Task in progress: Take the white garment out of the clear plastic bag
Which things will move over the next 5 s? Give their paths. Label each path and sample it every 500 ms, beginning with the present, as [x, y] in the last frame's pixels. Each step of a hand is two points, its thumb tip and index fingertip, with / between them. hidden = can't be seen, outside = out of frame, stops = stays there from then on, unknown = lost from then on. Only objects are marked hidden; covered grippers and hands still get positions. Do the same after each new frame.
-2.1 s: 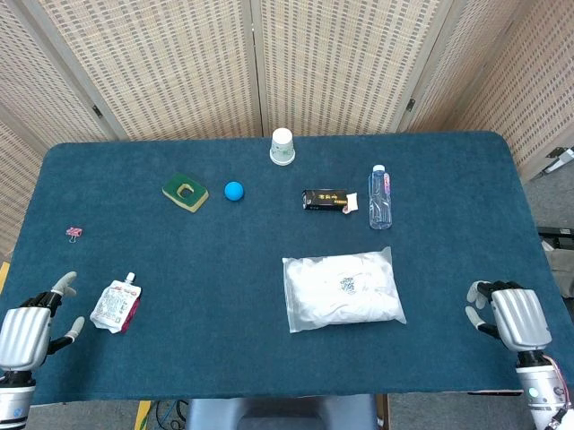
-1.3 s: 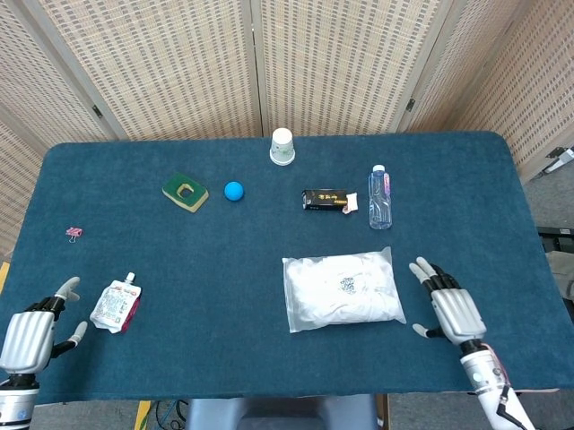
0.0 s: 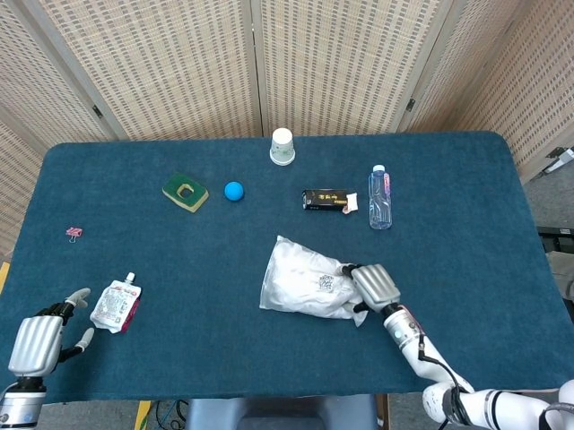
clear plastic bag: [312, 283] [309, 279] [300, 269] [283, 278] [273, 284] [272, 290] [271, 289] [271, 290] [271, 292] [271, 297] [272, 297]
white garment: [313, 283] [310, 279] [301, 269] [284, 278] [274, 284] [273, 290] [274, 289] [273, 290] [274, 292] stops
left robot hand: [91, 330]/[89, 290] [93, 327]/[91, 289] [106, 311]/[106, 275] [144, 294]/[144, 258] [188, 305]/[194, 268] [205, 302]/[210, 265] [220, 316]/[221, 273] [216, 307]/[220, 266] [217, 315]/[224, 272] [226, 327]/[236, 285] [229, 323]/[238, 291]
right robot hand: [346, 307]/[338, 270] [345, 303]/[335, 268] [345, 301]/[338, 263] [332, 308]/[326, 270] [324, 312]/[316, 275] [323, 317]/[312, 280] [320, 316]/[309, 280] [322, 317]/[311, 281] [321, 318]/[310, 283] stops

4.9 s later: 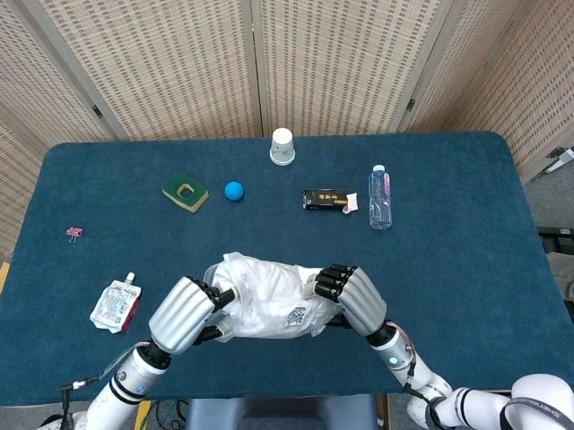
clear plastic bag: [271, 297] [274, 295] [284, 285] [296, 280] [301, 283] [288, 299] [288, 299] [288, 299] [285, 299] [283, 298] [298, 292]
white garment: [274, 297] [272, 295] [273, 284] [270, 279] [271, 284] [265, 298] [265, 298] [264, 298] [261, 298] [258, 298] [252, 293]
left robot hand: [231, 324]/[240, 292] [222, 317]/[230, 286] [207, 295]/[210, 276] [196, 290]/[198, 272] [192, 290]/[195, 272] [199, 305]/[206, 284] [196, 305]/[204, 284] [194, 305]/[200, 285] [192, 305]/[198, 284] [190, 305]/[196, 284] [176, 298]/[180, 278]
right robot hand: [317, 321]/[307, 288] [319, 318]/[309, 284] [327, 309]/[318, 274] [337, 303]/[328, 268] [344, 299]/[323, 251] [346, 290]/[333, 242] [353, 311]/[346, 287] [346, 325]/[341, 299] [336, 327]/[330, 303] [333, 319]/[328, 304] [354, 303]/[353, 290]

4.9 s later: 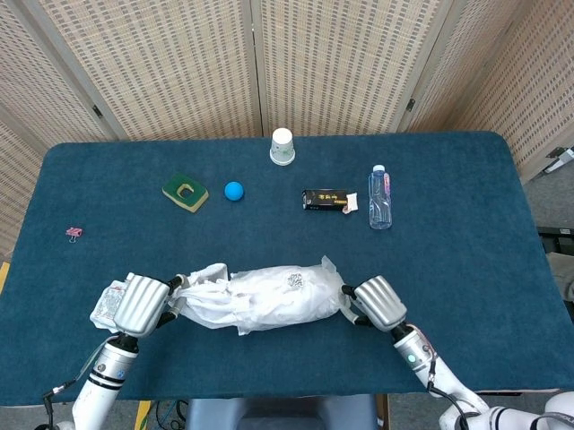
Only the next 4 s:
clear plastic bag: [289, 297] [334, 276] [381, 266] [379, 262] [383, 260] [400, 270] [399, 283] stops
white garment: [256, 297] [238, 281] [244, 285] [247, 293] stops
left robot hand: [180, 302]/[185, 281] [161, 284]/[161, 265] [154, 283]/[156, 264] [153, 290]/[156, 254] [144, 296]/[149, 245] [131, 298]/[137, 246] [124, 297]/[128, 251] [67, 314]/[64, 258] [43, 336]/[37, 279]
right robot hand: [343, 309]/[341, 297] [400, 279]/[401, 264] [445, 264]/[448, 248] [440, 266]/[448, 216] [445, 264]/[456, 200] [465, 262]/[478, 195] [451, 271]/[457, 205] [455, 288]/[457, 226] [461, 292]/[462, 230]

